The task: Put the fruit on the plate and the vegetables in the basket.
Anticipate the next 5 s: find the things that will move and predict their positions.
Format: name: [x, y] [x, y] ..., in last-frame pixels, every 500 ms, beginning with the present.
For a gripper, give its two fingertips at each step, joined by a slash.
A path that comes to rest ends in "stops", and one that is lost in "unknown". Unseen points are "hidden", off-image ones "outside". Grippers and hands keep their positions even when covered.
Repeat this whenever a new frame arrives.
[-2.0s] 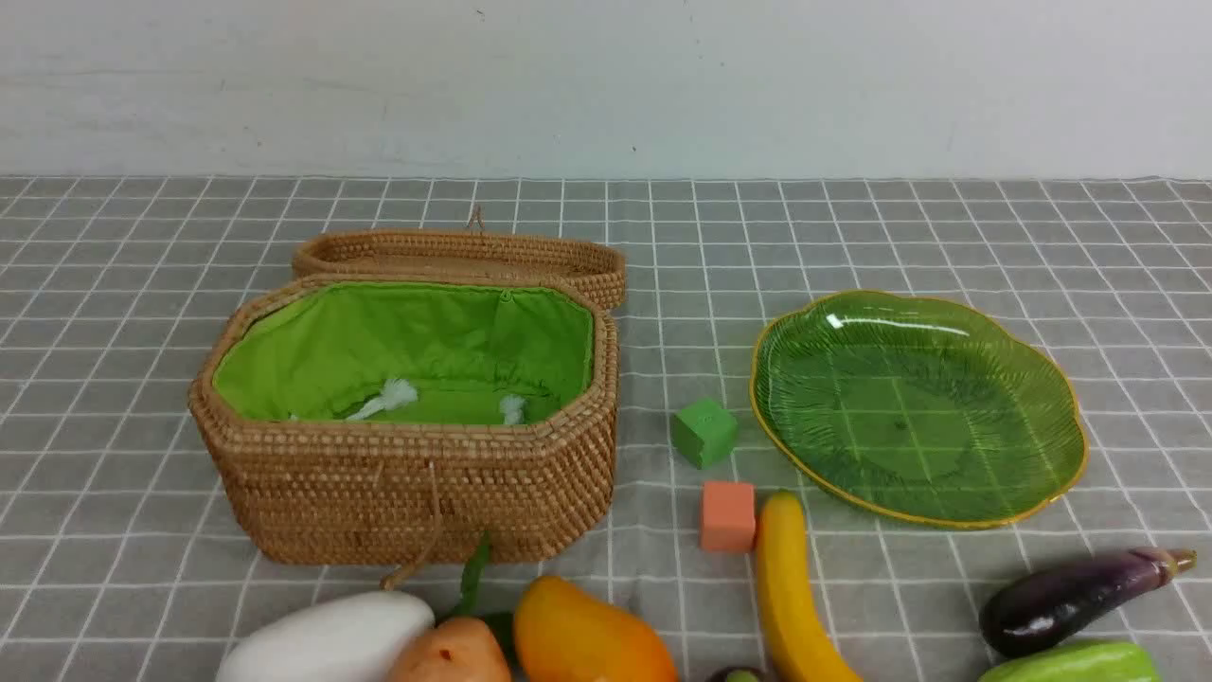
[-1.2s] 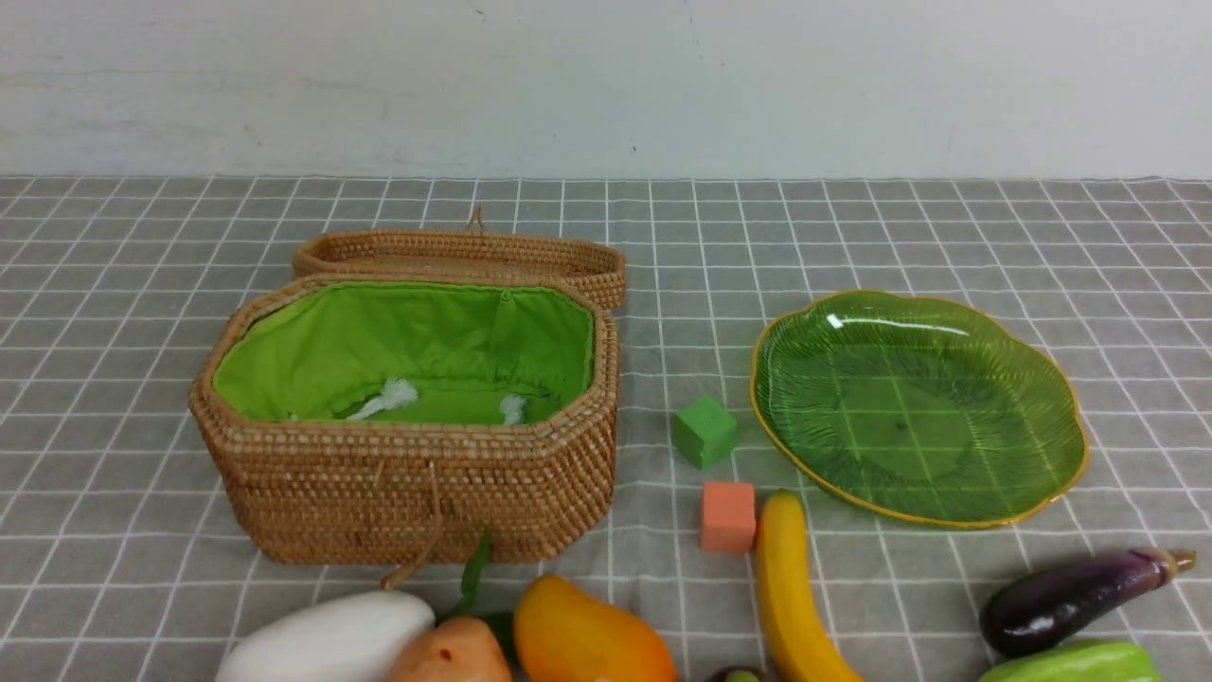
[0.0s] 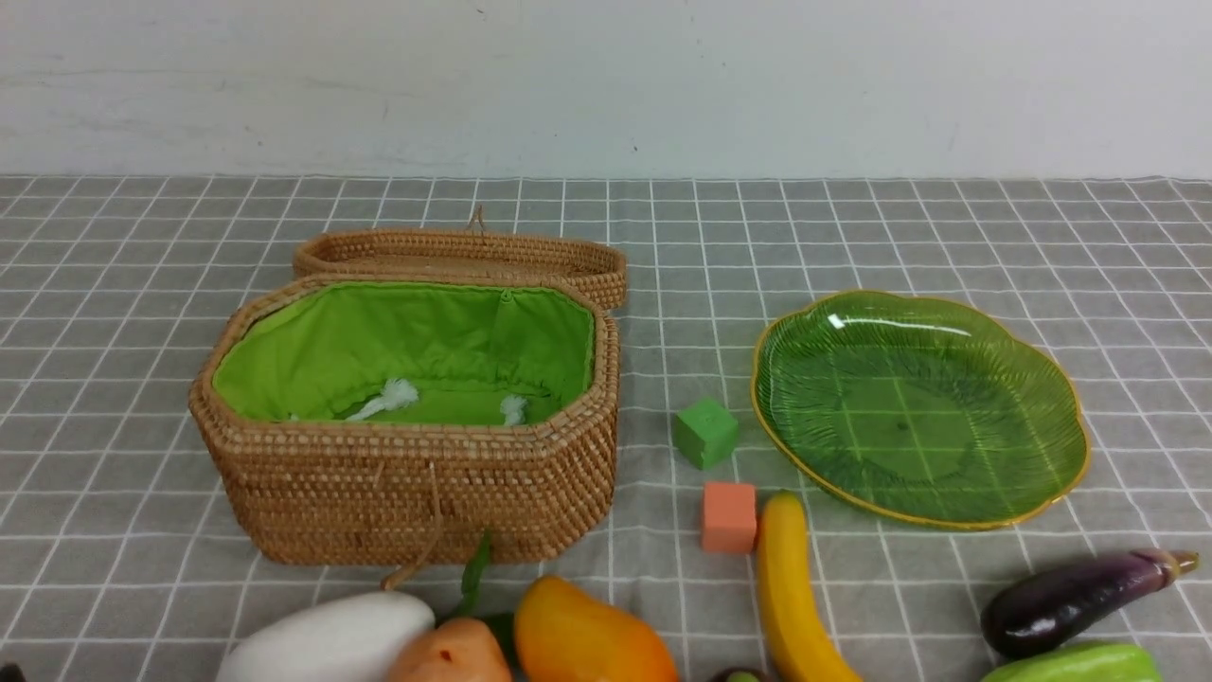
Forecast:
robot's left gripper: outside outside outside/[3, 425] [134, 563]/[179, 550] [140, 680]/outside outside outside outside [250, 585]/[317, 680] [257, 591]/outside [291, 656]/outside

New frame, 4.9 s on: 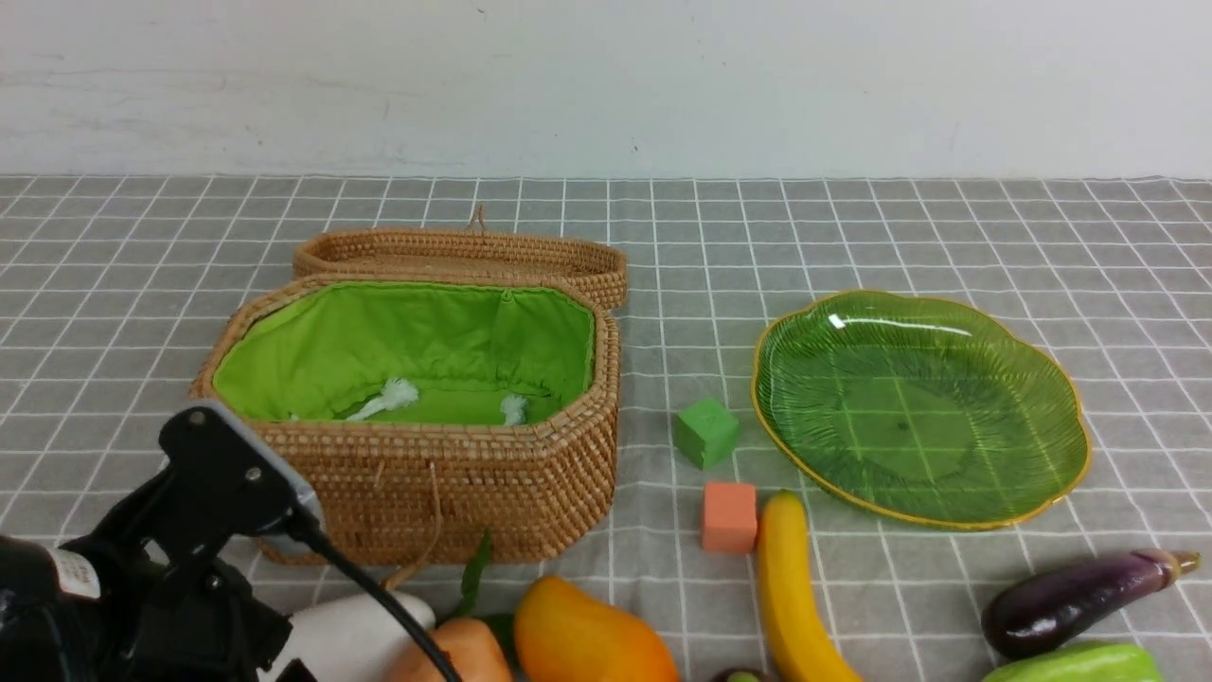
white radish with green leaves: [337, 644] [337, 644] [337, 644] [337, 644] [339, 641] [350, 624] [354, 621] [348, 639] [312, 583] [361, 302] [410, 330]
brown potato: [449, 663] [449, 663] [449, 663] [449, 663] [447, 663] [439, 663] [436, 663] [457, 670] [431, 663] [392, 649] [384, 646]
robot's left gripper: [286, 644]/outside [273, 657]/outside [244, 590]/[312, 667] [211, 559]/[287, 626] [218, 544]/[293, 611] [254, 602]/[322, 666] [286, 635]/outside [268, 675]/outside [208, 636]/outside [291, 283]/[362, 344] [341, 336]/[408, 387]

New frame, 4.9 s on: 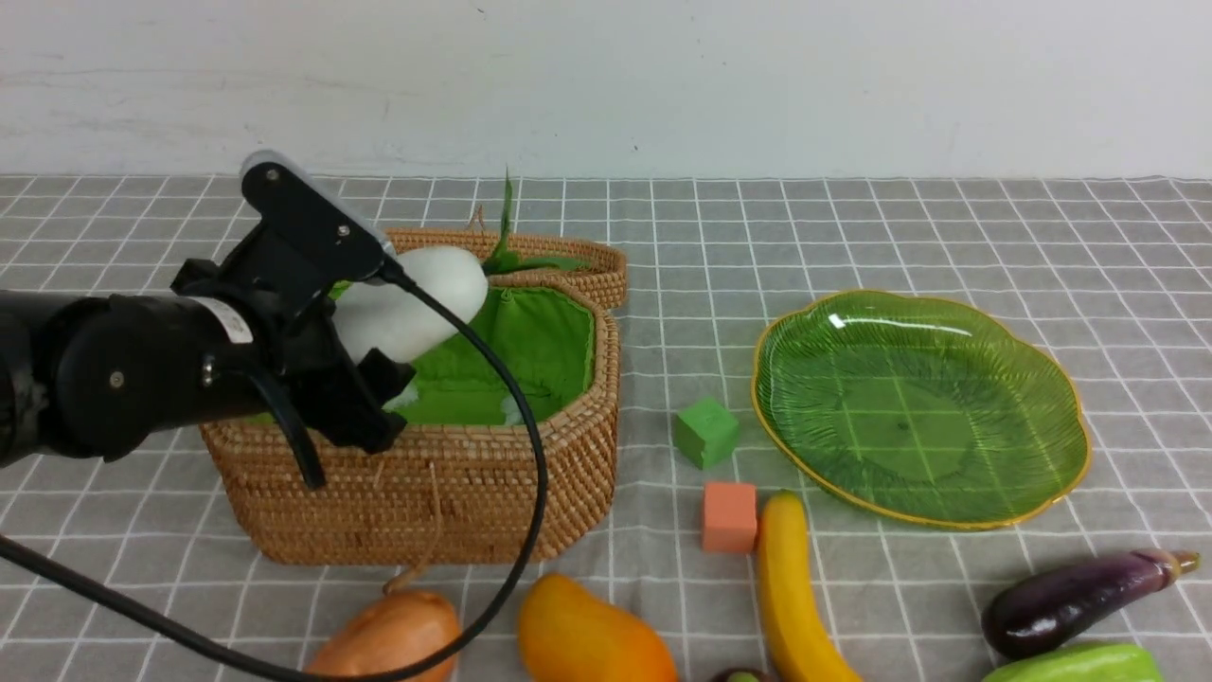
white radish with green leaves: [401, 309] [445, 413] [454, 426] stops
brown potato: [384, 646] [384, 646] [384, 646] [391, 644] [397, 642] [406, 645] [416, 655] [417, 441] [430, 301] [465, 349] [500, 385]
robot's left gripper: [341, 329]/[405, 381] [336, 347]/[415, 403] [320, 374]/[391, 428] [307, 466]/[374, 523] [325, 592]/[404, 639] [345, 673]/outside outside [329, 336]/[409, 388] [397, 360]/[473, 390] [402, 361]/[489, 385] [407, 368]/[479, 390]

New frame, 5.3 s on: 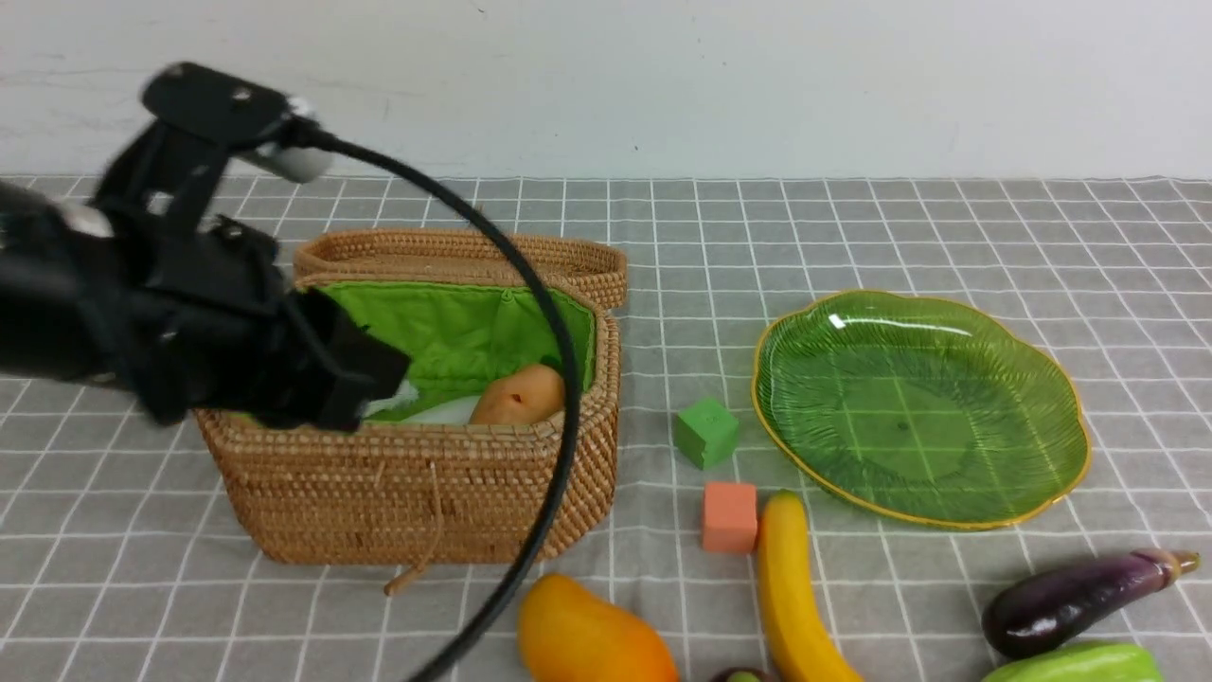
orange mango: [595, 640] [595, 640] [595, 640] [595, 640] [595, 640] [595, 640] [595, 640] [595, 640] [618, 588] [649, 518] [681, 447]
robot's left gripper: [364, 365]/[390, 381] [206, 560]/[206, 560] [247, 498]/[247, 498] [271, 388]/[303, 401] [366, 417]/[461, 455] [515, 517]/[607, 549] [436, 607]/[531, 627] [490, 586]/[586, 553] outside/[638, 645] outside/[667, 642] [595, 565]/[689, 538]

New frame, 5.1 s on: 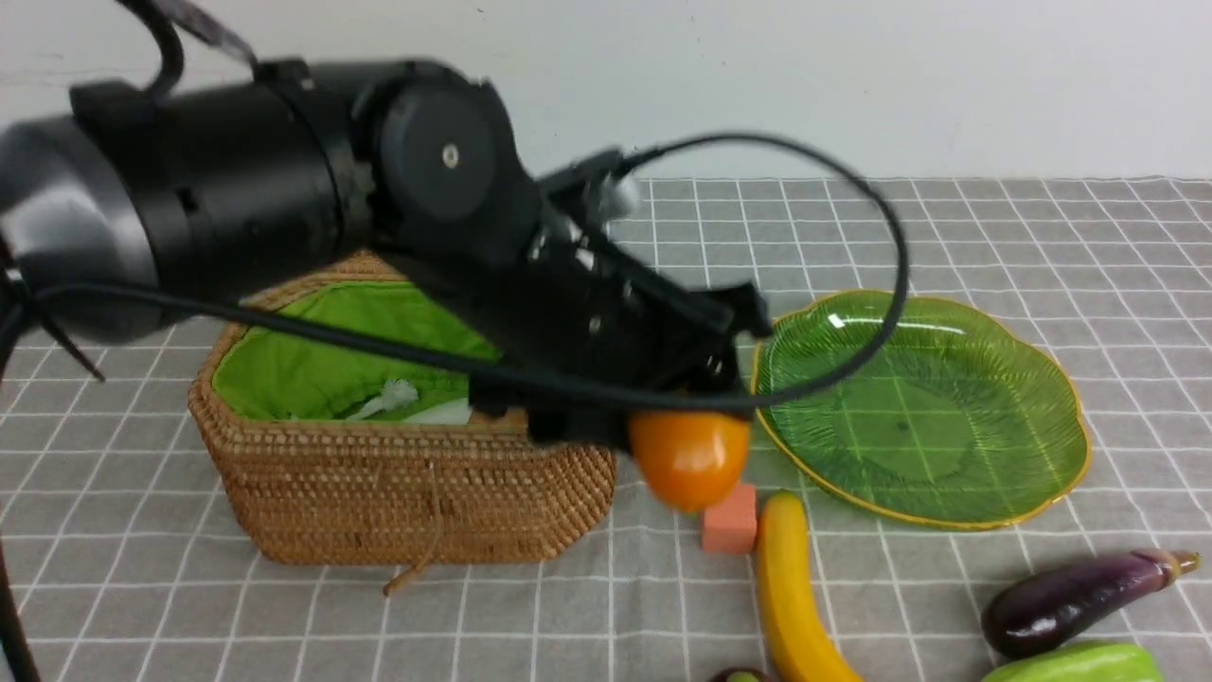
orange mango: [689, 428] [830, 301] [917, 354] stops
robot's left gripper: [648, 431]/[745, 404] [859, 362]/[944, 364] [829, 406]/[918, 423] [584, 213]/[584, 213] [334, 354]/[334, 354] outside [173, 647]/[173, 647] outside outside outside outside

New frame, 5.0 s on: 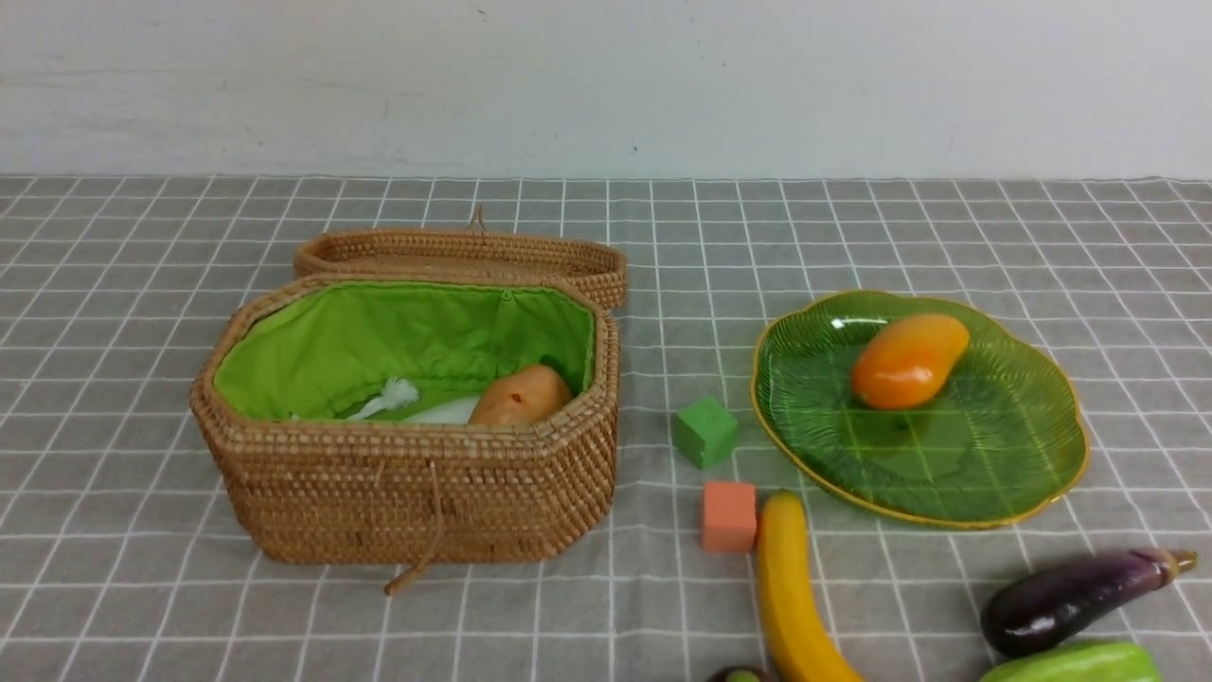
robot's right gripper: outside outside outside outside outside [802, 628]/[836, 598] [1041, 603]/[1138, 662] [1062, 644]/outside [1109, 678]/outside outside [1054, 631]/outside

